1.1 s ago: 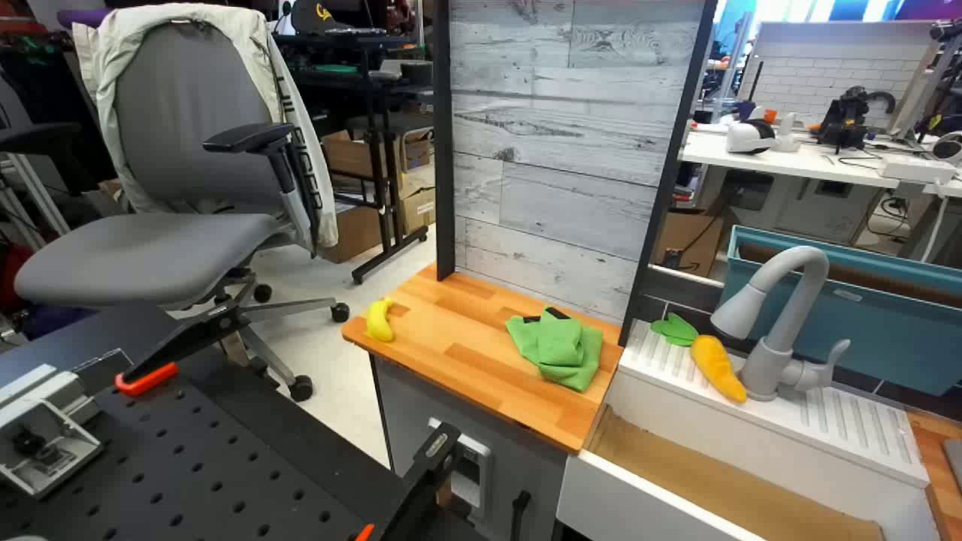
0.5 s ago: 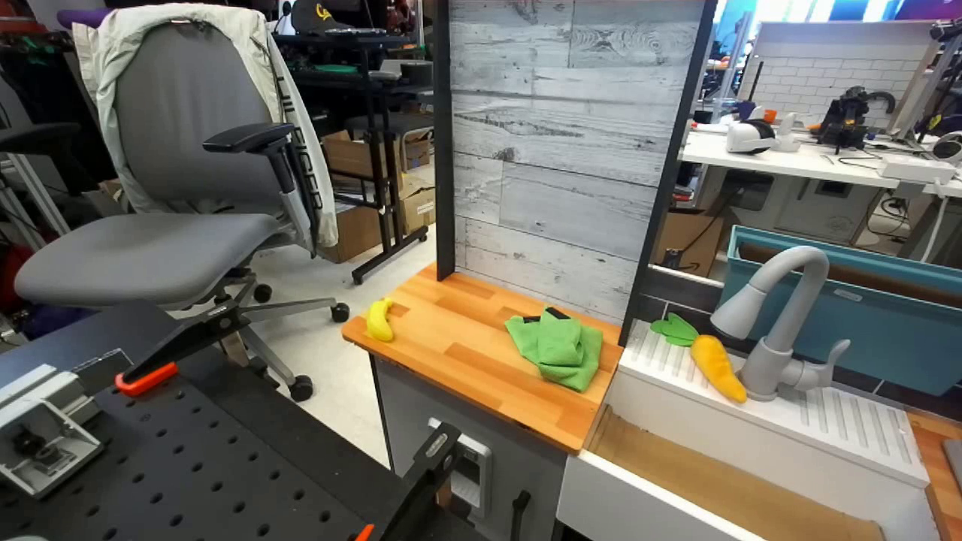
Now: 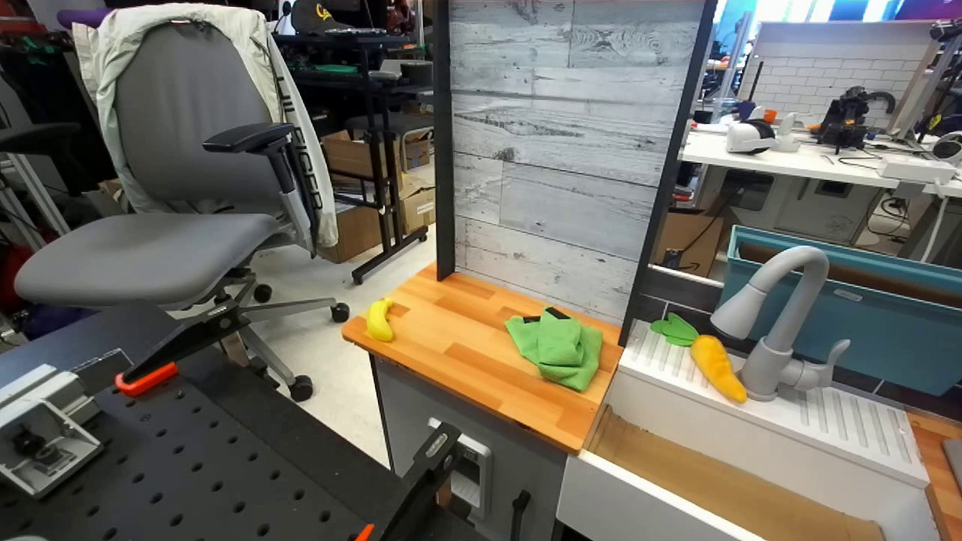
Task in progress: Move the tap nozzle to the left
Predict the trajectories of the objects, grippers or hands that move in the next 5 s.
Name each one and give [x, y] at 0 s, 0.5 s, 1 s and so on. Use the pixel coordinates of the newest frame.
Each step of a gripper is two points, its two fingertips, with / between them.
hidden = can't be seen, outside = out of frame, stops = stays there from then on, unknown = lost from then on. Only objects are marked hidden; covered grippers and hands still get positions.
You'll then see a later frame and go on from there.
gripper: outside outside outside outside [563, 31]/[492, 18] [736, 149]/[645, 117] [787, 247]/[704, 201] [805, 291]/[732, 241] [801, 305]/[755, 270] [770, 296]/[753, 282] [759, 291]/[743, 277]

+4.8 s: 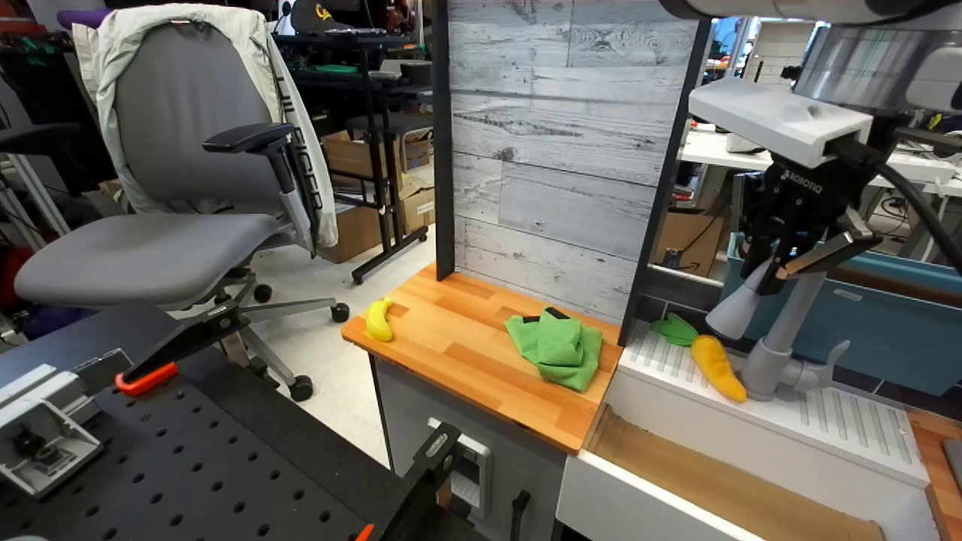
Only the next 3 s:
gripper: [766, 294]/[750, 281] [748, 284]/[735, 271] [688, 215]/[681, 204] [689, 203]/[683, 192] [703, 218]/[688, 187] [737, 219]/[707, 172] [750, 199]/[710, 147]

